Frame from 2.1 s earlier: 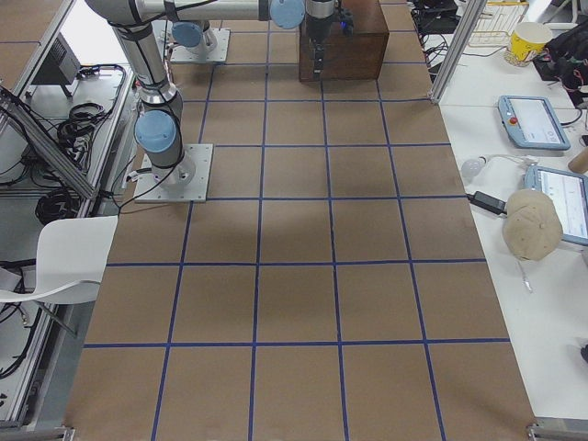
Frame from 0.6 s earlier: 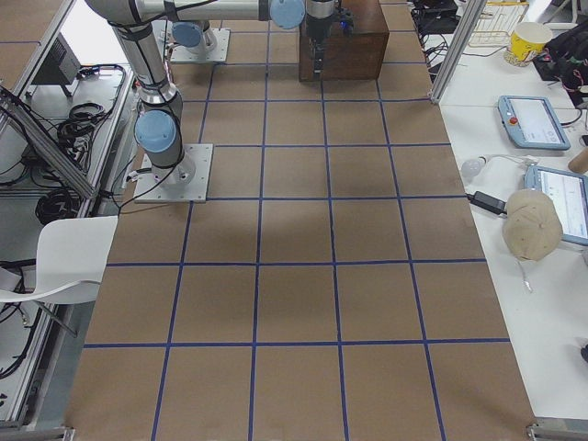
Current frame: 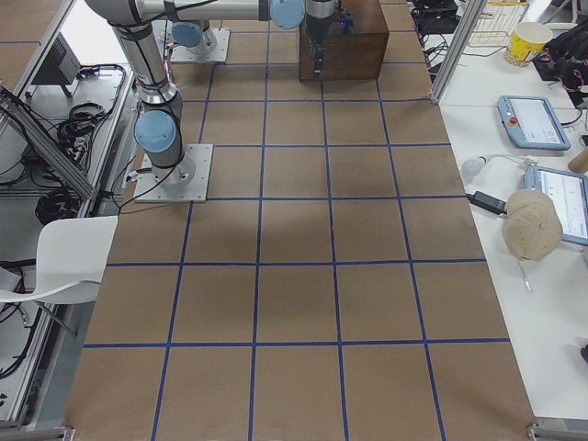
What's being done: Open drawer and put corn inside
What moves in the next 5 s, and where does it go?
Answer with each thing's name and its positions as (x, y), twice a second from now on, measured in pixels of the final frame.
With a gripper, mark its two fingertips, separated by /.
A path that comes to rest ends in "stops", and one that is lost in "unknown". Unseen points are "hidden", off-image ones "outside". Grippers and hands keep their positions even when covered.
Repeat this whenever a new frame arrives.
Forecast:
robot's left gripper: outside outside outside outside outside/(330, 1) (327, 1)/(328, 7) (324, 7)/(325, 12) (322, 11)/(323, 15) (320, 14)/(322, 17) stops

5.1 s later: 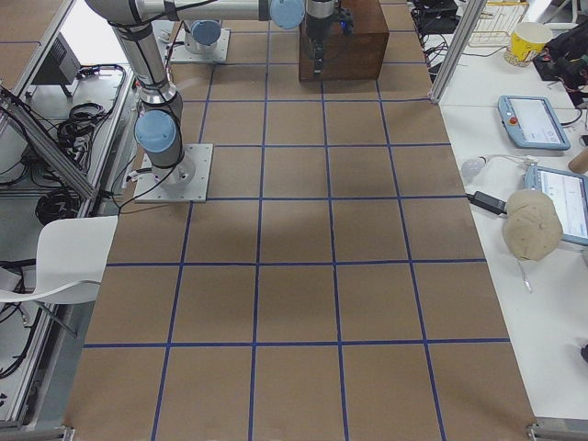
robot's left gripper: (319, 18)/(322, 22) (320, 17)/(323, 20) (319, 13)/(323, 17) (317, 10)/(321, 15) (317, 9)/(321, 13) (316, 7)/(320, 11) (316, 4)/(319, 9) (317, 0)/(320, 5) outside/(320, 1) outside/(315, 3) (313, 6)/(309, 11)

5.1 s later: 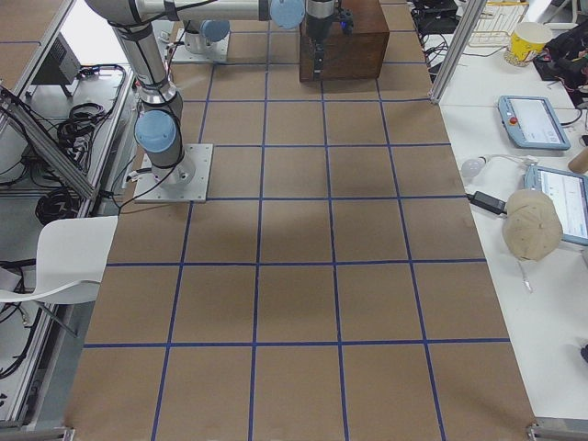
robot's left gripper: (312, 7)/(308, 13) (310, 12)/(306, 18) (310, 14)/(306, 20) (309, 17)/(307, 20) (309, 17)/(308, 19) (314, 7)/(312, 9) outside outside outside/(332, 0) (327, 7)/(328, 9) (324, 10)/(326, 13)

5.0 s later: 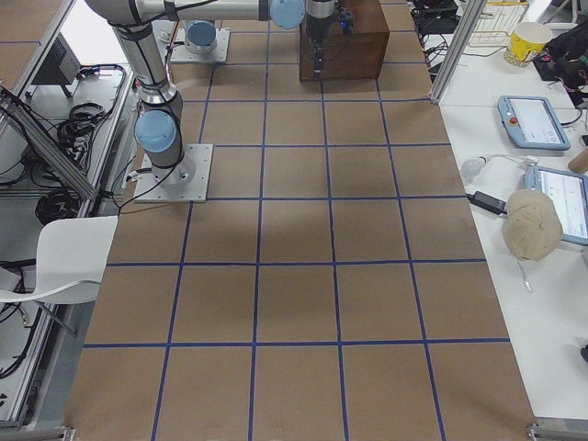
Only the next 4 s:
robot's left gripper: (324, 10)/(326, 13) (323, 6)/(326, 12) outside/(328, 4) outside outside outside stops

